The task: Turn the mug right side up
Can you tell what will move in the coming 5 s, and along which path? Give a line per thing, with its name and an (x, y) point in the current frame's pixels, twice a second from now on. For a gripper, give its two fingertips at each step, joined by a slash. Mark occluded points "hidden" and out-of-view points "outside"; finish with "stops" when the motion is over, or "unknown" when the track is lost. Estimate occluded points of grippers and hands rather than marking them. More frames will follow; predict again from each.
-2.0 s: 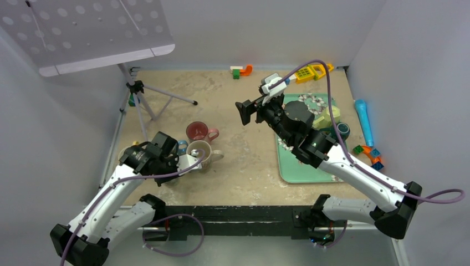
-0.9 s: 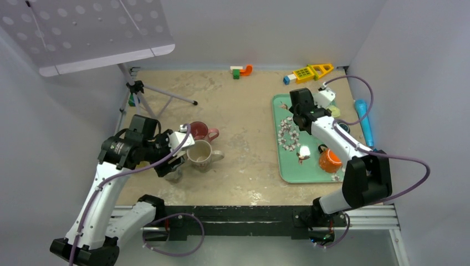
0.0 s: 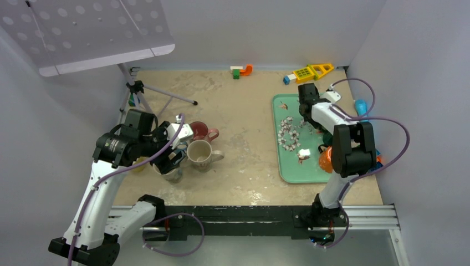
light green mug: hidden (325, 120) (325, 120) (325, 120) hidden (291, 84) (269, 74) (243, 76) (224, 84) (219, 84) (200, 94)
robot's left gripper: (170, 146)/(179, 165) (171, 145)/(181, 164) (173, 145)/(182, 164) (173, 144)/(182, 163) (176, 144)/(185, 163) (186, 132)/(195, 151) (203, 110)/(209, 125) (210, 100)/(212, 114) (207, 95)/(211, 110) (210, 97)/(211, 106) (200, 99)/(202, 101)
robot's right gripper: (310, 114)/(319, 123) (310, 118)/(316, 124) (311, 119)/(316, 124) (314, 119)/(315, 121) (308, 118)/(310, 119) (286, 103)/(288, 104) (260, 92)/(262, 91) (231, 103)/(232, 102) (221, 111)/(222, 109) (216, 110)/(217, 108) (210, 113)/(221, 100)

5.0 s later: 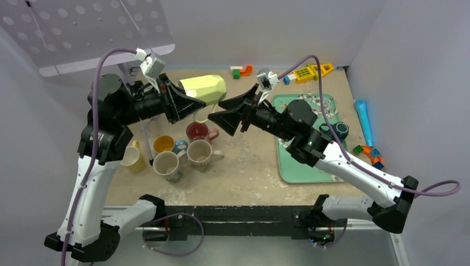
light green mug: (203, 92) (142, 139) hidden hidden hidden hidden (126, 181) stops
robot's left gripper: (204, 99)/(205, 101) (150, 137)/(152, 139) (118, 158)/(121, 159) (120, 176)/(122, 177) (129, 181)/(131, 182) (133, 178)/(135, 178) (129, 175)/(139, 177) (122, 153)/(136, 157) (142, 136)/(156, 144) (159, 135)/(171, 145) (161, 135)/(173, 145)
robot's right gripper: (209, 114)/(218, 103) (219, 107)/(239, 96) (225, 110)/(245, 99) (226, 111)/(247, 99) (226, 111)/(247, 99) (226, 111)/(247, 99) (245, 98)/(269, 96) (301, 99)/(317, 111) (311, 116)/(322, 131) (320, 119)/(327, 134) (324, 123)/(328, 133)

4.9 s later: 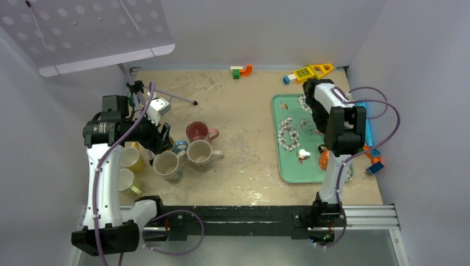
dark green mug: hidden hidden (332, 133) (326, 126) (317, 122) (309, 120) (303, 122) (299, 122) (298, 125) (297, 128) (293, 127)
robot's left gripper: (161, 135)/(173, 145) (161, 135)/(173, 146) (161, 135)/(173, 145) (162, 135)/(174, 145) (164, 135)/(176, 144) (172, 131)/(182, 142) (182, 131)/(191, 144) (214, 124)/(221, 145) (264, 115)/(269, 137) (285, 111)/(291, 131) (287, 115)/(290, 124)
robot's right gripper: (324, 123)/(328, 134) (326, 124)/(327, 128) (326, 127)/(326, 128) (315, 112)/(315, 113) (306, 108)/(306, 108) (301, 106)/(301, 107) (297, 107)/(298, 108) stops

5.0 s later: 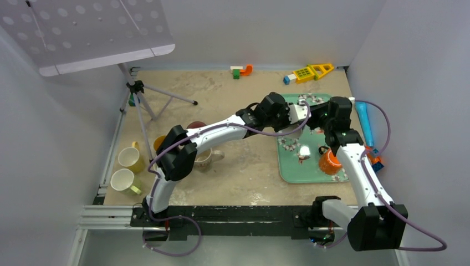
dark green mug: (292, 127) (264, 132) (240, 141) (234, 146) stops
orange mug: (331, 160) (331, 160) (331, 160) (331, 160) (331, 160) (331, 160) (329, 160) (326, 159) (318, 138) (274, 116) (254, 130)
robot's left gripper: (288, 117)/(289, 122) (267, 124)/(267, 125) (228, 135)/(229, 136) (231, 139)/(232, 140) (232, 124)/(235, 140) (211, 121)/(216, 141) (210, 126)/(214, 146) (210, 126)/(214, 146) (214, 130)/(217, 151) (226, 121)/(227, 146) (242, 124)/(244, 142)
robot's right gripper: (298, 109)/(298, 109) (295, 103)/(302, 112) (306, 103)/(320, 107) (309, 102)/(328, 102) (308, 107)/(331, 105) (309, 133)/(326, 123) (316, 153)/(328, 144) (324, 152)/(325, 151) (316, 123)/(318, 122) (281, 96)/(282, 94) (254, 110)/(255, 107)

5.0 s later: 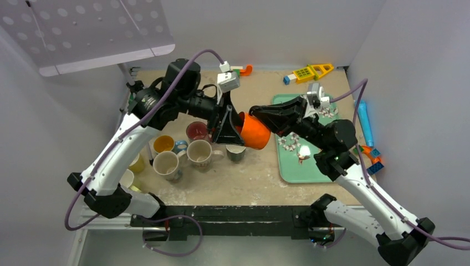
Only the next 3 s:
orange mug: (253, 130) (244, 136) (229, 163) hidden hidden hidden (234, 176)
robot's left gripper: (243, 124)/(245, 141) (246, 135)/(246, 135) (224, 167)/(224, 168) (226, 183)/(226, 184) (231, 171)/(225, 193) (187, 115)/(202, 139) (145, 126)/(169, 135)
robot's right gripper: (254, 109)/(255, 107) (251, 110)/(252, 107) (291, 93)/(313, 94) (299, 103)/(322, 109) (300, 104)/(324, 109) (298, 116)/(320, 120) (304, 119)/(327, 124)

